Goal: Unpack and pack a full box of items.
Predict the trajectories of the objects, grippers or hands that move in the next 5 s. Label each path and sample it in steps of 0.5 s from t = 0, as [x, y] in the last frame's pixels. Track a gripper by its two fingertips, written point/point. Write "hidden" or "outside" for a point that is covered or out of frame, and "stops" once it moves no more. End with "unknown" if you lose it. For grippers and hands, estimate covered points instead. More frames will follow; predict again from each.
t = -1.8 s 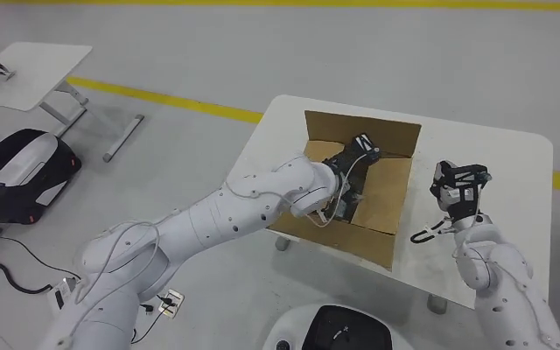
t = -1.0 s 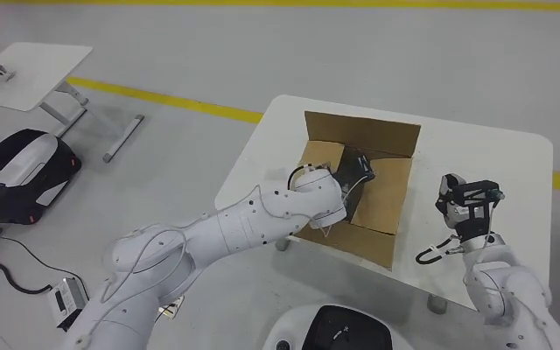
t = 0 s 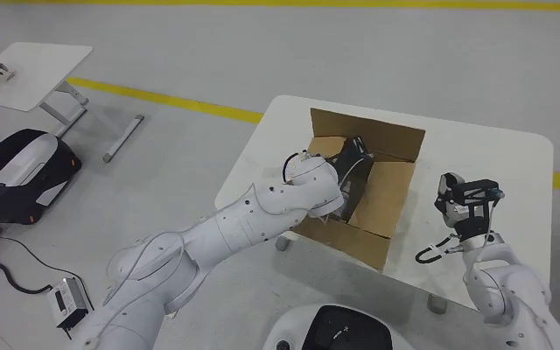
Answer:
cardboard box: [352, 188] [380, 209] [397, 222] [398, 220] [398, 219] [398, 219] [385, 213] [372, 209] [361, 205] stops
clear plastic water bottle: [342, 198] [361, 211] [379, 223] [382, 224] [382, 224] [382, 224] [374, 220] [365, 217] [358, 215] stops
white spray bottle: hidden hidden [395, 236] [393, 235] [394, 235] [394, 235] [388, 230] [377, 227] [369, 224] stops
robot's left gripper: [325, 166]/[325, 167] [346, 167]/[347, 168] [327, 169]/[329, 171] [289, 162]/[323, 189] [297, 150]/[335, 180] [314, 132]/[351, 172] [314, 128]/[352, 170] [346, 141]/[382, 189] [396, 187]/[423, 230] [391, 194]/[418, 230] [373, 210]/[411, 223]
robot's right gripper: [439, 175]/[440, 175] [450, 174]/[450, 174] [452, 177]/[453, 176] [476, 171]/[477, 171] [490, 171]/[491, 171] [523, 222]/[524, 222] [457, 198]/[458, 198] [429, 177]/[430, 177] [470, 193]/[470, 193] [493, 210]/[493, 210] [492, 210]/[493, 210]

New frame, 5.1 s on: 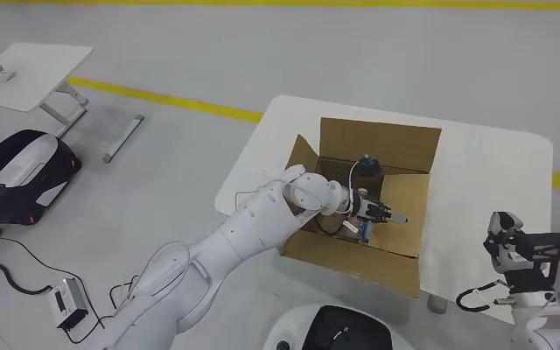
cardboard box: [361, 205] [361, 205] [361, 205] [361, 205] [363, 205] [365, 206] [366, 206] [367, 206] [373, 206] stops
robot's left gripper: [370, 211]/[410, 222] [370, 212]/[408, 218] [373, 211]/[412, 217] [375, 212]/[412, 216] [380, 215]/[417, 218] [388, 210]/[419, 206] [399, 205]/[429, 202] [430, 200]/[473, 216] [449, 197]/[502, 230] [450, 208]/[502, 247] [447, 183]/[498, 219]
robot's right gripper: [492, 211]/[492, 211] [465, 221]/[465, 221] [430, 213]/[431, 213] [424, 211]/[424, 211] [422, 211]/[423, 211] [425, 207]/[426, 207] [442, 202]/[442, 202] [538, 210]/[539, 210] outside outside outside

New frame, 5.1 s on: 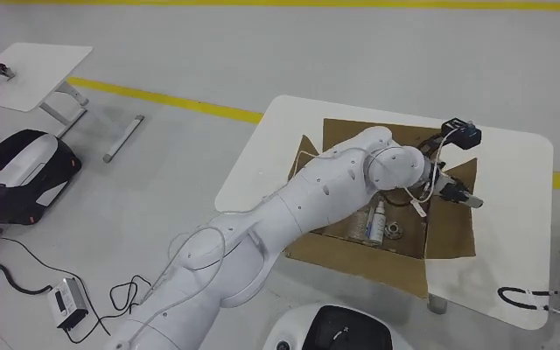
cardboard box: [374, 206] [374, 206] [374, 206] [378, 206] [381, 206] [385, 206] [388, 206] stops
clear plastic water bottle: [361, 216] [361, 216] [361, 216] [363, 216] [366, 216] [368, 216] [370, 216] stops
white spray bottle: [377, 223] [377, 223] [377, 223] [380, 223] [384, 223] [387, 223] [390, 223] stops
round metal flange: [394, 231] [394, 231] [394, 231] [397, 231] [400, 231] [403, 231] stops
robot's left gripper: [437, 171]/[486, 209] [386, 176]/[431, 217] [386, 176]/[431, 217] [353, 207]/[404, 230] [354, 210]/[405, 227] [354, 210]/[405, 227] [354, 210]/[405, 228] [352, 209]/[403, 226] [348, 205]/[397, 221] [349, 206]/[390, 222] [354, 210]/[385, 222]
robot's right gripper: outside [548, 214]/[548, 214] [537, 211]/[538, 212] stops

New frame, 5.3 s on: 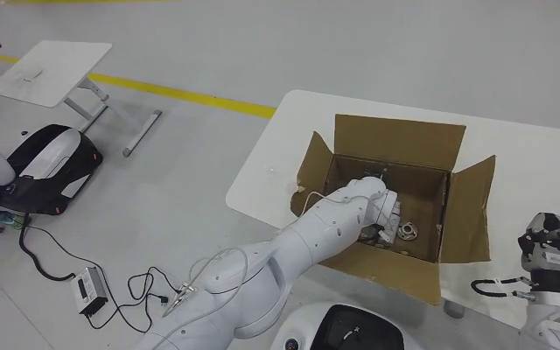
cardboard box: [390, 206] [392, 202] [393, 199] [393, 199] [393, 199] [394, 199] [396, 199] [420, 199] [435, 198] [438, 199] [441, 201]
clear plastic water bottle: [374, 216] [377, 210] [380, 203] [384, 198] [384, 196] [383, 195] [383, 195] [382, 185] [337, 158] [322, 173] [306, 188]
white spray bottle: [392, 223] [384, 220] [378, 217] [378, 217] [377, 216] [376, 216] [376, 216] [394, 212] [405, 211] [408, 211] [411, 212]
round metal flange: [407, 231] [407, 229] [407, 228] [407, 228] [407, 228] [407, 228] [407, 228] [425, 227] [440, 227] [443, 227] [445, 227]
robot's left gripper: [348, 210]/[387, 226] [358, 210]/[381, 219] [373, 197]/[398, 205] [368, 200]/[394, 213] [367, 197]/[393, 211] [367, 197]/[393, 211] [367, 197]/[393, 211] [366, 187]/[393, 202] [321, 158]/[348, 170] [280, 175]/[303, 186] [282, 189]/[302, 201]
robot's right gripper: [537, 211]/[538, 212] [530, 210]/[540, 212] [500, 221]/outside [505, 228]/[549, 230] [451, 234]/[504, 230] [476, 221]/[493, 223] [488, 222]/[488, 222] [519, 206]/[520, 206] [547, 207]/[548, 207] [558, 210]/[558, 210] [558, 210]/[558, 211]

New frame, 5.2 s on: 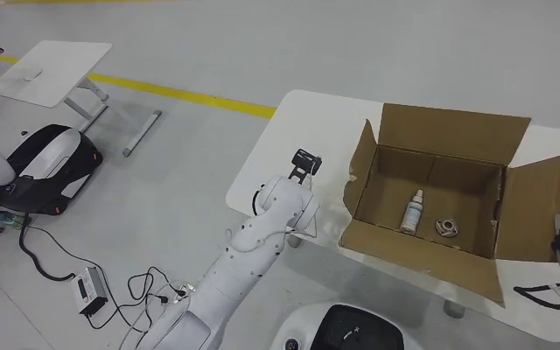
robot's left gripper: [283, 191]/[303, 203] [279, 185]/[298, 196] [281, 194]/[298, 204] [280, 194]/[305, 210] [278, 181]/[315, 205] [274, 154]/[320, 181] stops
robot's right gripper: [558, 210]/[558, 211] [556, 213]/[557, 214] outside outside [551, 205]/outside outside [526, 193]/[558, 196] [500, 186]/[500, 186] [465, 167]/[465, 167] [442, 166]/[442, 167] [430, 177]/[430, 177]

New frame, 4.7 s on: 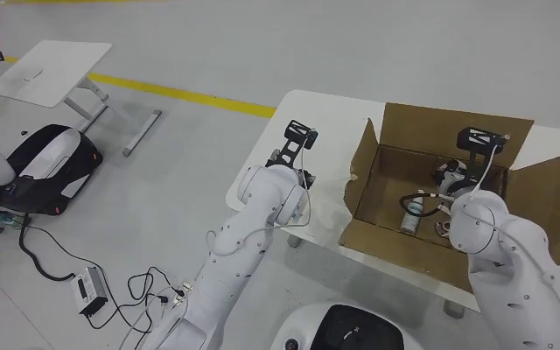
white spray bottle: [413, 213] [413, 213] [413, 213] [413, 213] [413, 213] [414, 213] [416, 213] [430, 180] [442, 168] [490, 175] [557, 187]
robot's right gripper: [441, 166]/[442, 167] [426, 184]/[426, 184] [418, 197]/[419, 197] [406, 198]/[440, 205] [400, 205]/[437, 212] [397, 209]/[431, 215] [405, 210]/[420, 212] [411, 168]/[428, 171] [431, 164]/[451, 165] [465, 147]/[488, 148] outside

